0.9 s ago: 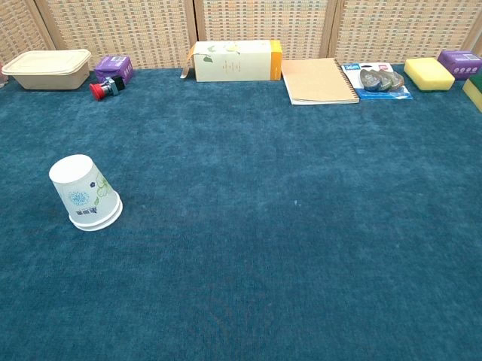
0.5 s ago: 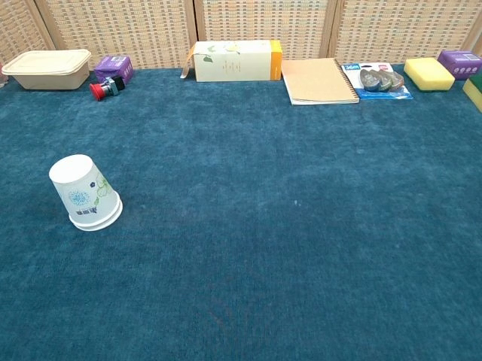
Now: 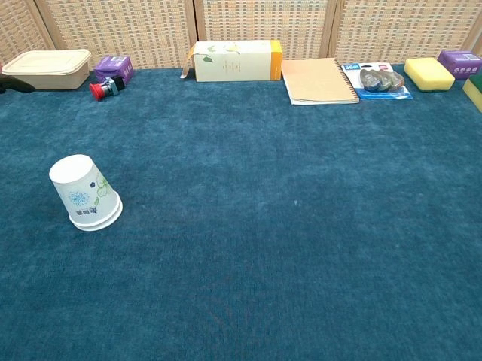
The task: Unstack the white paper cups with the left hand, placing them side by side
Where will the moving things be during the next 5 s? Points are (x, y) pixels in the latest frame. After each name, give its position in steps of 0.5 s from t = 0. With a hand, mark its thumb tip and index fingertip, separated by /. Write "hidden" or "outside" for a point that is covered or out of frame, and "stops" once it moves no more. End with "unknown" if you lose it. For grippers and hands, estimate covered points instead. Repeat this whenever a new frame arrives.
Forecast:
white paper cup with green flower: (85, 190) (85, 190) (85, 190) (83, 186) (71, 162) (32, 105) (9, 152) (31, 183) (46, 185) (79, 187) (76, 192)
white paper cup with blue flowers: (88, 195) (88, 195) (88, 195) (88, 194) (90, 192) (90, 192) (90, 192) (90, 192) (99, 193) (132, 197) (133, 198)
left robot hand: (0, 165)/(35, 89) (40, 193)/(82, 120) (56, 194)/(90, 146) (61, 187)/(85, 154) (47, 163)/(72, 128) (0, 102)/(17, 65) outside (4, 185)/(26, 152) (26, 186)/(48, 153) (60, 187)/(82, 154) (56, 193)/(78, 159)

